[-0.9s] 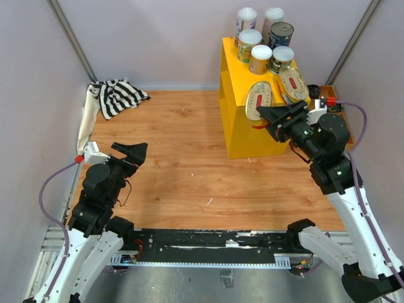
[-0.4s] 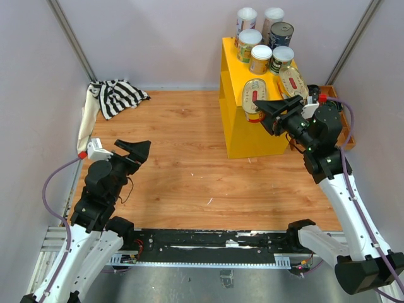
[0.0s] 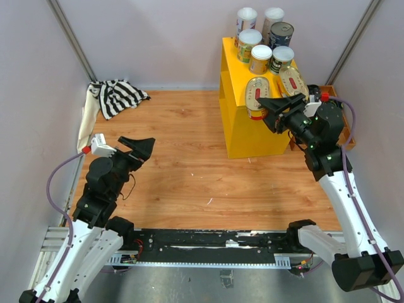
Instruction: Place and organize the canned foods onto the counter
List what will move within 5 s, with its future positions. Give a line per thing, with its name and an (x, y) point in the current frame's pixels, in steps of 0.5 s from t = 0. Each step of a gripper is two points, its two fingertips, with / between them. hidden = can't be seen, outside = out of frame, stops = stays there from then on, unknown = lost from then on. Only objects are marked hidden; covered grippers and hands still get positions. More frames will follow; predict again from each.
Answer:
robot's left gripper: (141, 149)/(153, 138) (143, 144)/(156, 134) (145, 142)/(157, 132) (145, 142)/(158, 132) (145, 141)/(157, 132) stops
robot's right gripper: (258, 100)/(258, 109) (261, 95)/(259, 105) (260, 93)/(259, 107) (261, 96)/(260, 105) (262, 95)/(261, 105) (260, 93)/(259, 107) (262, 91)/(260, 108) (262, 93)/(260, 108) (262, 96)/(261, 110) (262, 100)/(261, 110) (262, 95)/(261, 109)

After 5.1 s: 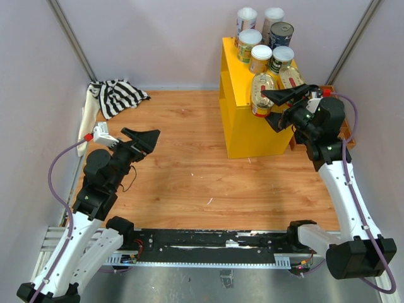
robot's left gripper: (146, 138)/(158, 130) (146, 137)/(159, 128) (146, 135)/(159, 127) (151, 132)/(163, 124) (152, 130)/(165, 121) (153, 129)/(166, 120) (153, 127)/(166, 119) (153, 127)/(166, 119) (153, 128)/(166, 119) (152, 143)/(166, 135) (150, 149)/(166, 142)
robot's right gripper: (262, 92)/(261, 111) (263, 94)/(264, 114) (265, 106)/(275, 121) (249, 137)/(273, 134) (256, 118)/(279, 114) (259, 109)/(278, 106) (260, 107)/(279, 103) (261, 106)/(279, 103) (264, 112)/(285, 107) (250, 143)/(276, 132) (243, 162)/(266, 153)

